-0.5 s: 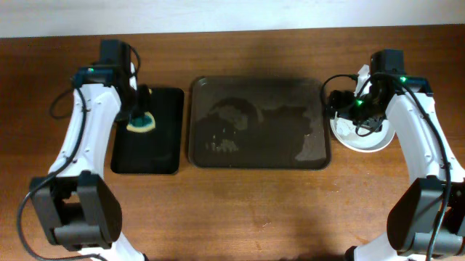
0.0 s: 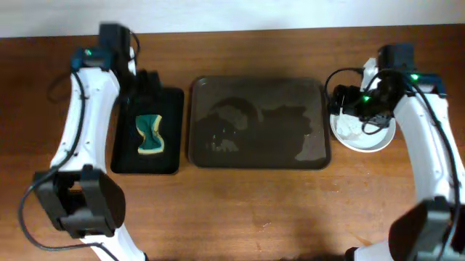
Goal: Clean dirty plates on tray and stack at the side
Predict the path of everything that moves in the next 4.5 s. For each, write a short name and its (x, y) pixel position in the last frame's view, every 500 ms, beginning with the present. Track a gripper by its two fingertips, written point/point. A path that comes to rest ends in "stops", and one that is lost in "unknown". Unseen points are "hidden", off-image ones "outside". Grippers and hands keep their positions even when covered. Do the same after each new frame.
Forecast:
robot's left gripper: (121, 103)/(157, 95) (125, 58)/(167, 51) (125, 59)/(167, 52) (125, 59)/(167, 52) (125, 59)/(167, 52) (110, 57)/(157, 54) (106, 132)/(150, 132) (118, 165)/(159, 165) stops
robot's right gripper: (329, 107)/(362, 116) (345, 139)/(386, 141) (335, 154)/(378, 144) (320, 163)/(356, 153) stops

